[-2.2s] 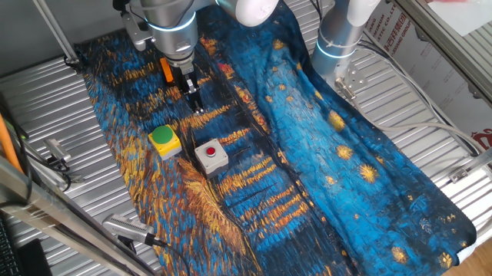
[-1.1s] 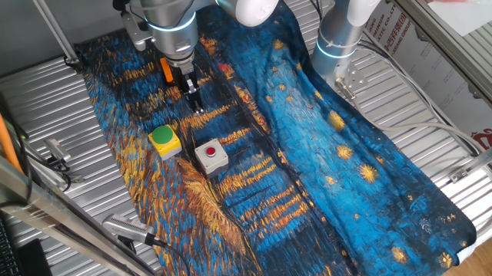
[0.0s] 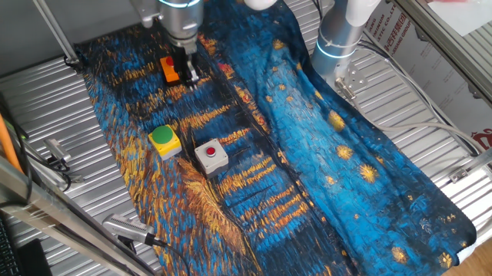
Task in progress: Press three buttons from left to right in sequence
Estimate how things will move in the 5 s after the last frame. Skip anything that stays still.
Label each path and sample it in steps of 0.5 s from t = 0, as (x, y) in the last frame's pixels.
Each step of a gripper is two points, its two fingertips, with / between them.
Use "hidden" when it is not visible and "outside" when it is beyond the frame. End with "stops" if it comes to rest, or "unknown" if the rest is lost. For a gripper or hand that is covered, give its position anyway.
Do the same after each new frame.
gripper: (187, 87)/(182, 80) (173, 66)/(173, 66) (176, 57)/(176, 57) (176, 58)/(176, 58) (175, 58)/(175, 58) (176, 58)/(176, 58) (176, 58)/(176, 58) (176, 56)/(176, 56) (172, 51)/(172, 51) (168, 55)/(168, 55) (167, 61)/(167, 61)

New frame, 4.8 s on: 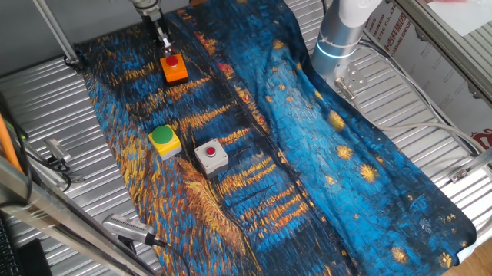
orange box with red button: (174, 70) (175, 70) (181, 68) stops
gripper: (167, 57)/(167, 57) (167, 65)/(167, 65) (165, 62)/(165, 62) (164, 57)/(164, 57) (174, 66)/(174, 66) (176, 76)/(176, 76) (170, 81)/(170, 81) (155, 94)/(155, 94) (144, 110)/(144, 110) (143, 114)/(143, 114) (143, 114)/(143, 114)

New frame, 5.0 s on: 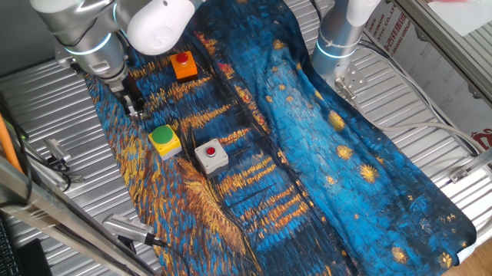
gripper: (143, 114)/(143, 114) (143, 114)/(143, 114) (143, 114)/(143, 114) (142, 116)/(142, 116) (147, 123)/(147, 123) (158, 137)/(158, 137) stops

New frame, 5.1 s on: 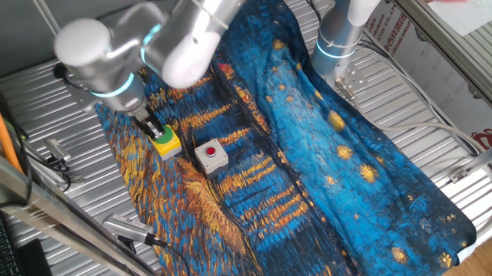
gripper: (157, 133)/(157, 133) (164, 138)/(164, 138) (182, 145)/(182, 145) (196, 150)/(196, 150) (208, 144)/(208, 144) (210, 143)/(210, 143) (209, 145)/(209, 145) (208, 150)/(208, 150) (209, 152)/(209, 152) (208, 150)/(208, 150) (209, 145)/(209, 145)

